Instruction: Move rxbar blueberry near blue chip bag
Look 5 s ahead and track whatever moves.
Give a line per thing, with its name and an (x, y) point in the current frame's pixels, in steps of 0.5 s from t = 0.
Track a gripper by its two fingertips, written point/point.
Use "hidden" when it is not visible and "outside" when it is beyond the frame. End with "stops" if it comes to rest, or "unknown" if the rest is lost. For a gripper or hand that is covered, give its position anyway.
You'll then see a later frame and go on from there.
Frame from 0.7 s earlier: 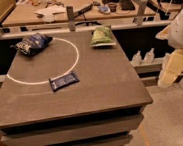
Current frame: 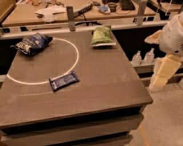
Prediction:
blue rxbar blueberry bar: (64, 81) (64, 81) (64, 81) (64, 81) (64, 81) (64, 81) (64, 81) (64, 81) (64, 81) (61, 77) (65, 68)
robot gripper: (146, 41)/(152, 89) (130, 43)/(137, 90) (115, 46)/(122, 91) (102, 48)/(110, 87) (89, 49)/(97, 84) (78, 51)/(87, 83) (71, 53)/(80, 84) (66, 59)/(75, 88) (62, 66)/(67, 88) (60, 68)/(64, 81) (64, 60)/(65, 72)

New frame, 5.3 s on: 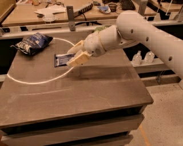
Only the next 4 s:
blue rxbar blueberry bar: (68, 60) (76, 46) (75, 38) (70, 35) (61, 37) (56, 40) (55, 43) (56, 46) (57, 49)
robot gripper: (68, 53)/(68, 64) (77, 40)/(74, 49) (77, 33)/(73, 40) (71, 31)/(67, 36) (61, 33)/(57, 37) (56, 36)/(53, 41) (55, 38)/(52, 43) (57, 41)/(54, 46) (58, 43)/(56, 48)

